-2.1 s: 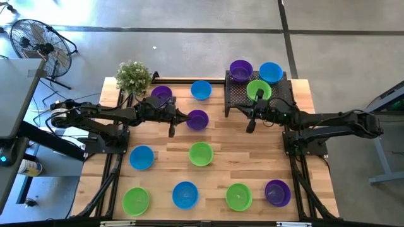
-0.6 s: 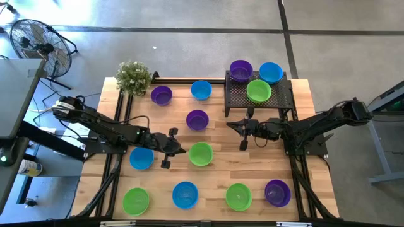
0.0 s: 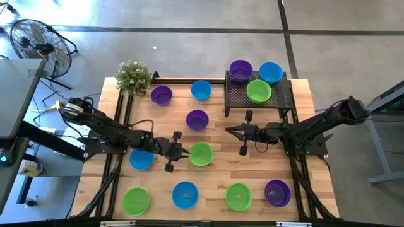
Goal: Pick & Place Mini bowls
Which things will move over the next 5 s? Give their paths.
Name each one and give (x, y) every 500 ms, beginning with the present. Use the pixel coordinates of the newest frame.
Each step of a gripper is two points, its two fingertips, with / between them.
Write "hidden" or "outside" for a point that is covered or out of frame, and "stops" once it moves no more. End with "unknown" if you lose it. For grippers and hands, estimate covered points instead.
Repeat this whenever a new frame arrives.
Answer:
green mini bowl: (201, 154) (201, 154) (201, 154) (201, 154) (203, 157) (214, 155) (231, 149) (236, 147) (237, 146) stops
robot's left gripper: (190, 154)/(189, 157) (190, 154)/(189, 160) (186, 154)/(185, 154) (177, 145)/(177, 145) stops
robot's right gripper: (225, 131)/(225, 130) (226, 140)/(226, 139) (212, 147)/(214, 143) (207, 146)/(209, 142) (207, 150)/(208, 148) (214, 146)/(214, 145) (239, 141)/(239, 141) (243, 138)/(244, 137) (232, 155)/(233, 149) (230, 157)/(231, 151) (234, 154)/(234, 153)

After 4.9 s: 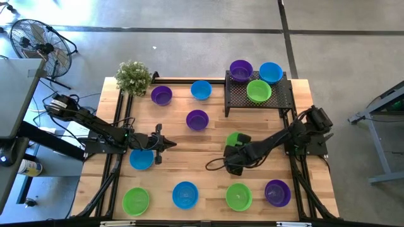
green mini bowl: (237, 144) (240, 142) (250, 108) (257, 88) (259, 89) stops
robot's right gripper: (233, 154)/(234, 152) (237, 153)/(237, 153) (247, 117)/(247, 117) (254, 97)/(254, 97) (255, 95)/(255, 95) (254, 95)/(254, 95) (254, 95)/(254, 95) (254, 98)/(254, 98) (249, 98)/(251, 96) (243, 98)/(244, 96) (226, 116)/(226, 115)

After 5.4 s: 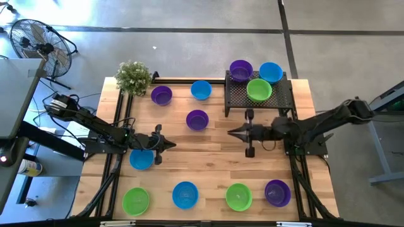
blue mini bowl: (141, 158) (141, 158) (141, 158) (142, 157) (143, 158) hidden hidden hidden (145, 161) (163, 159) (181, 156)
robot's left gripper: (176, 145)/(176, 146) (169, 159)/(169, 159) (144, 158)/(146, 163) (145, 160)/(146, 166) (148, 163)/(148, 164) (151, 155)/(151, 155) (150, 147)/(151, 153) (150, 148)/(149, 155) (147, 149)/(147, 156) (149, 154)/(149, 154) (175, 142)/(175, 142)

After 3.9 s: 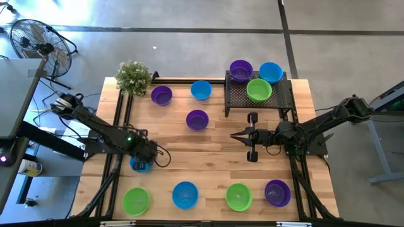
blue mini bowl: (141, 161) (159, 159) (178, 157) (196, 154) (200, 153) (201, 153) (201, 153) (201, 153) (201, 153) stops
robot's left gripper: (146, 148)/(146, 155) (147, 153)/(147, 154) (167, 144)/(167, 144) (194, 143)/(194, 143) (197, 142)/(197, 144) (190, 142)/(190, 142) (179, 143)/(179, 143) stops
robot's right gripper: (231, 137)/(231, 136) (231, 137)/(231, 136) (231, 137)/(231, 136) (231, 137)/(231, 136) (231, 137)/(231, 136) (230, 134)/(231, 133) (225, 143)/(226, 142) (212, 163)/(212, 157) (209, 163)/(208, 158) stops

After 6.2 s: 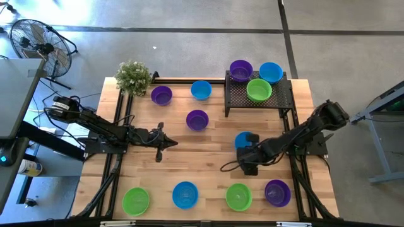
blue mini bowl: (246, 143) (248, 143) (249, 143) (250, 143) (249, 143) (246, 142) (243, 142) (244, 127) (259, 91) (270, 72) (271, 72)
robot's left gripper: (178, 144)/(178, 144) (178, 144)/(178, 144) (178, 144)/(178, 144) (178, 144)/(178, 144) (178, 144)/(178, 144) (178, 144)/(178, 144) (178, 144)/(178, 144) (178, 144)/(178, 144) (180, 136)/(180, 136) stops
robot's right gripper: (244, 155)/(244, 154) (246, 152)/(247, 148) (260, 145)/(263, 141) (247, 155)/(248, 149) (248, 157)/(249, 151) (248, 152)/(248, 152) (243, 156)/(243, 155) (241, 145)/(242, 145) (256, 100)/(256, 100) (269, 75)/(269, 75) (268, 70)/(268, 70)

